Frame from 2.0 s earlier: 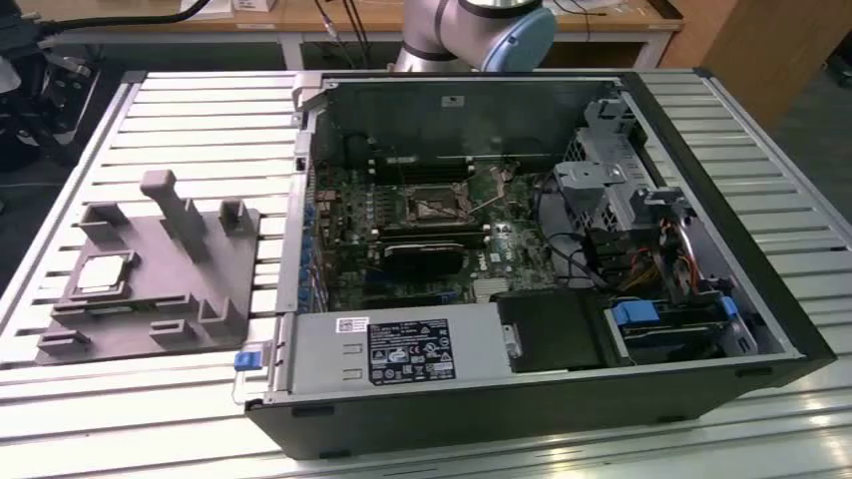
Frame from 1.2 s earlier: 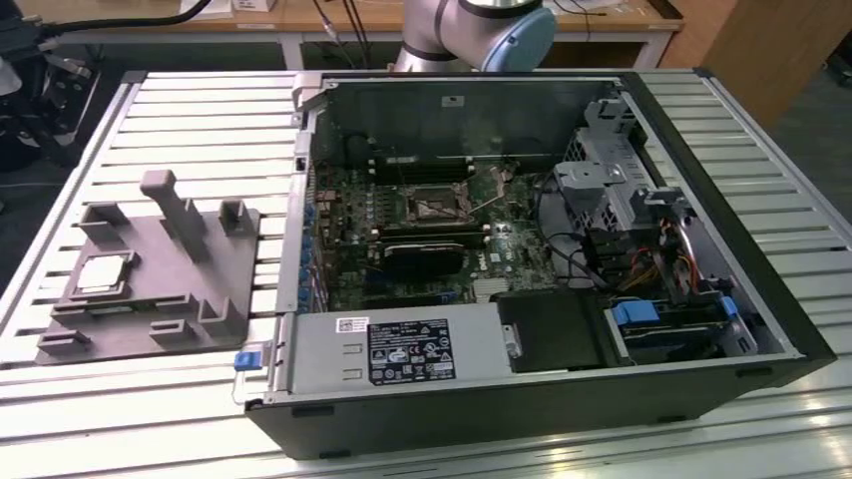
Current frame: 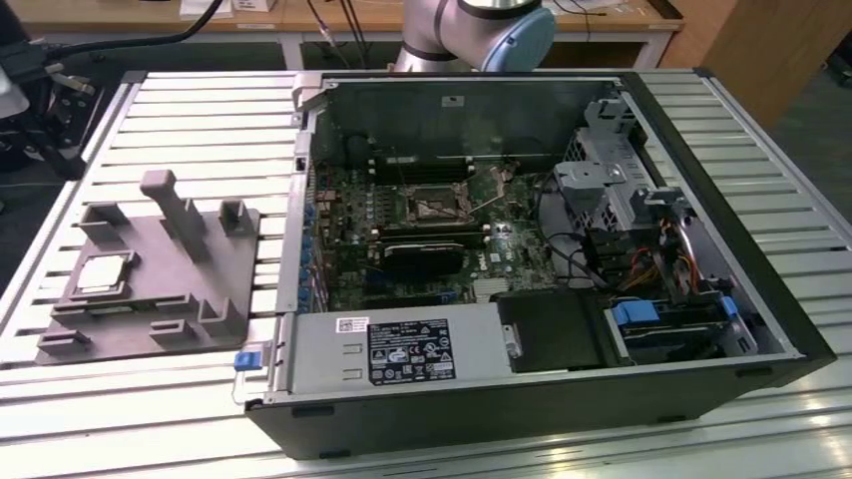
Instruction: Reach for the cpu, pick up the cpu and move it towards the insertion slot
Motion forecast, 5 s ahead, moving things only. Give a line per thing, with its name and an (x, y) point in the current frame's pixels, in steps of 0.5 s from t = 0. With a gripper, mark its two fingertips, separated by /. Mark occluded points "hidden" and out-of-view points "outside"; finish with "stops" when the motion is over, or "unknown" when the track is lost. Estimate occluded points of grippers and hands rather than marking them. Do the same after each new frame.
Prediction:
gripper: (88, 173)/(87, 173) (90, 178)/(89, 178) (91, 182)/(91, 183) (91, 186)/(91, 186) (90, 190)/(89, 190) (91, 197)/(91, 197) (91, 202)/(90, 202) (90, 207)/(89, 207) (90, 212)/(89, 212) (89, 218)/(89, 218) (89, 224)/(89, 224)

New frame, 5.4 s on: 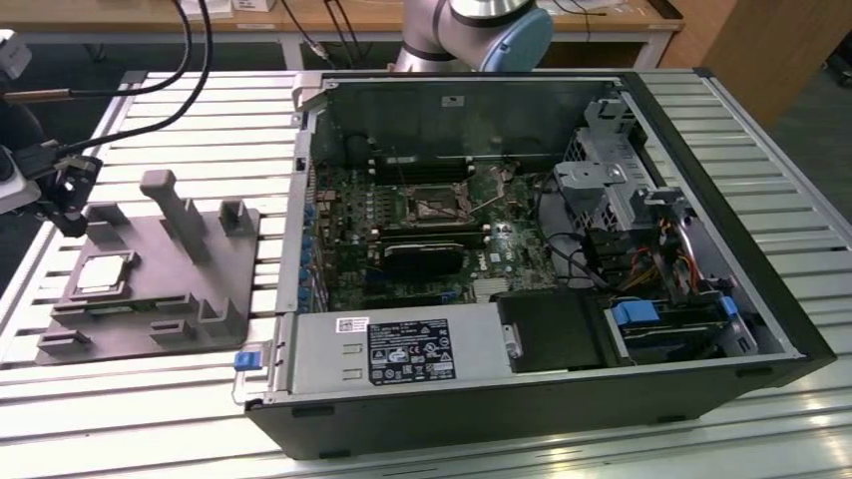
gripper: (90, 229)/(89, 229) (90, 236)/(90, 236) (92, 243)/(91, 243) (94, 250)/(94, 250) (98, 256)/(97, 256) (101, 261)/(101, 261) (104, 265)/(103, 266) (105, 270)/(105, 270) (107, 273)/(107, 273) (108, 273)/(107, 273) (115, 273)/(100, 274)

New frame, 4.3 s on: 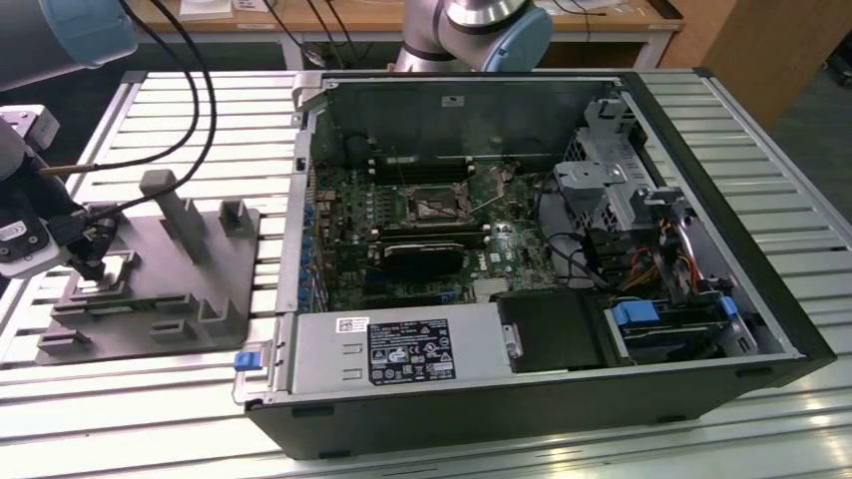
gripper: (107, 273)/(107, 273) (112, 273)/(103, 274) (119, 272)/(95, 274) (126, 271)/(87, 274) (129, 271)/(84, 274) (130, 273)/(87, 274) (132, 273)/(89, 274) (132, 273)/(89, 274) stops

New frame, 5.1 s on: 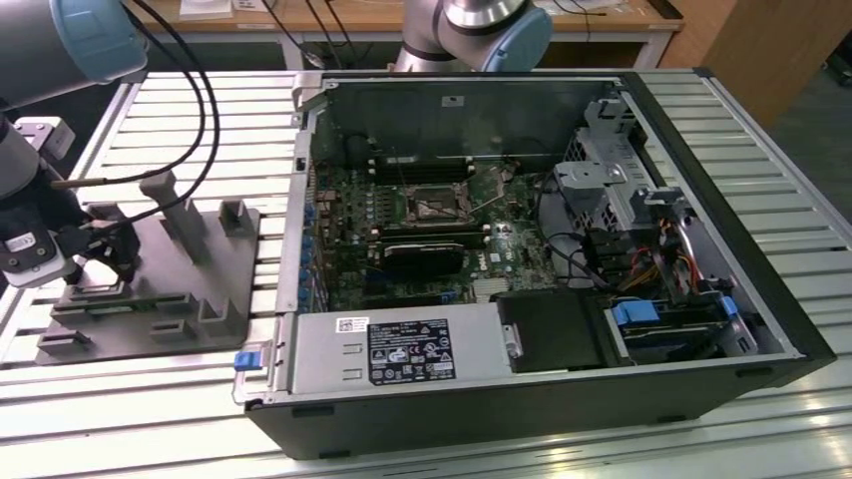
silver square CPU: (101, 273) (101, 273) (100, 274) (100, 273) (94, 269) (87, 263) (79, 255) (72, 249) (63, 241) (54, 232) (44, 222)
gripper: (138, 276)/(89, 277) (137, 276)/(92, 278) (134, 277)/(96, 278) (134, 276)/(95, 277) (130, 272)/(91, 274) (126, 267)/(86, 269) (120, 260)/(79, 262) (113, 253)/(72, 254) (106, 245)/(63, 246) (97, 235)/(53, 236) (88, 224)/(43, 225)

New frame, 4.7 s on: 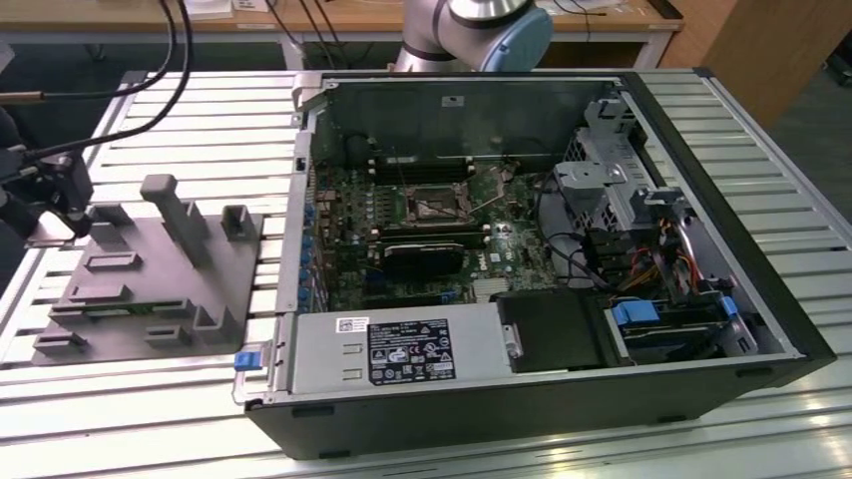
silver square CPU: (51, 229) (40, 218) (29, 208) (18, 198) (9, 190) hidden hidden hidden hidden hidden hidden
gripper: (94, 230)/(49, 232) (85, 220)/(38, 221) (75, 209)/(28, 211) (67, 200)/(18, 201) (58, 190)/(8, 191) (49, 180)/outside (40, 169)/outside (30, 157)/outside (18, 144)/outside (13, 138)/outside (14, 137)/outside

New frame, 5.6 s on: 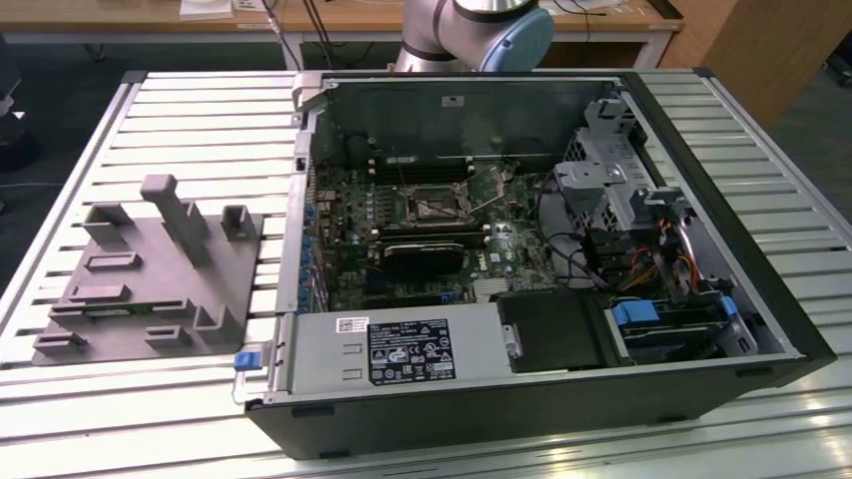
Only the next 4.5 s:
silver square CPU: hidden hidden hidden (16, 132) (32, 131) (49, 130) (67, 129) (89, 128) (111, 127) (133, 127)
gripper: (25, 137)/outside (38, 137)/outside (53, 136)/outside (69, 136)/(13, 136) (85, 135)/(30, 136) (101, 135)/(45, 135) (118, 134)/(63, 135) (138, 134)/(83, 134) (158, 133)/(104, 134) (179, 133)/(126, 133)

